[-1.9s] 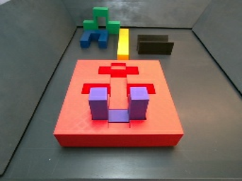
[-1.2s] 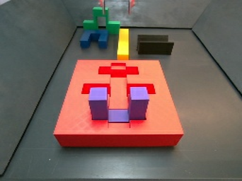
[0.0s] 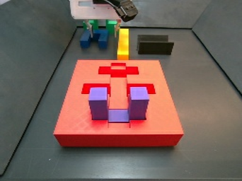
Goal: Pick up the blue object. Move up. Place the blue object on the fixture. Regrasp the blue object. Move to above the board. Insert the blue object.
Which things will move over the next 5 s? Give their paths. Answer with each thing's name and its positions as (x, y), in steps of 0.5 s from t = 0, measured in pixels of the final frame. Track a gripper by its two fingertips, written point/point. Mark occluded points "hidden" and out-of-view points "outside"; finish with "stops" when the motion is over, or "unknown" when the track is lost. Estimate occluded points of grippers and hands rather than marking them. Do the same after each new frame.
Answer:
blue U-shaped block: (94, 39) (94, 39) (94, 39) (93, 39) (93, 39) (93, 39) (92, 39) (91, 38) (90, 38) (90, 37) (89, 30)
gripper: (115, 36)/(93, 36) (113, 38)/(92, 38) (110, 42)/(89, 41) (109, 43)/(88, 41) (108, 44)/(88, 41) (108, 46)/(87, 44) (107, 47)/(87, 44) (101, 45)/(92, 44) (102, 46)/(93, 45) (102, 47)/(93, 45) (105, 43)/(95, 42)

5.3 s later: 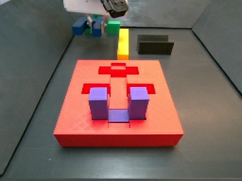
blue U-shaped block: (89, 26) (92, 25) (106, 15) (116, 19) (123, 22) (131, 23) (139, 23) (147, 27) (154, 30) (155, 31) (156, 33)
gripper: (102, 33)/(92, 32) (106, 31)/(96, 30) (119, 19)/(108, 18) (129, 22)/(119, 21) (139, 26)/(128, 25) (148, 28)/(136, 28) (157, 26)/(145, 26) (166, 30)/(154, 30) (171, 32)/(159, 32) stops

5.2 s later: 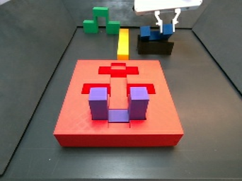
gripper: (173, 32)/(161, 33) (174, 36)/(163, 37) (181, 37)/(156, 38) (181, 37)/(156, 38) (183, 34)/(158, 36) (186, 26)/(160, 27) (189, 23)/(163, 22) (189, 24)/(164, 23) (187, 25)/(162, 26) (183, 31)/(158, 32) (182, 33)/(158, 35)

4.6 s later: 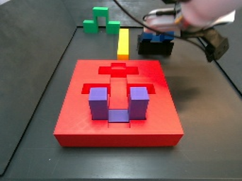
blue U-shaped block: (156, 38) (156, 38) (156, 38) (156, 38) (156, 38) (157, 36) (160, 27) (165, 0) hidden hidden hidden
gripper: (182, 32)/(158, 34) (181, 35)/(157, 37) (179, 38)/(155, 39) (172, 37)/(161, 38) (173, 38)/(162, 38) (174, 38)/(163, 39) (178, 30)/(167, 31) outside outside outside outside

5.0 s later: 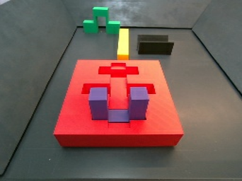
blue U-shaped block: hidden hidden hidden (136, 33) (129, 38) (120, 45) (119, 48) (119, 50) (120, 51) (120, 52) (119, 54)
gripper: outside outside (161, 4)/(140, 4) (164, 22)/(145, 24) (156, 31)/(138, 33) (144, 39)/(128, 40) (141, 42)/(125, 43) (143, 45)/(127, 46) (144, 45)/(128, 47) (144, 46)/(128, 47) (143, 49)/(127, 50)

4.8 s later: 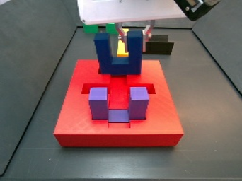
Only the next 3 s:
blue U-shaped block: (119, 54) (118, 54) (117, 54) (116, 54) (116, 57) (117, 63) (117, 67)
gripper: (143, 49)/(127, 50) (141, 48)/(125, 49) (140, 47)/(124, 48) (139, 48)/(123, 50) (139, 49)/(123, 50) (138, 60)/(123, 61) (139, 63)/(124, 64)

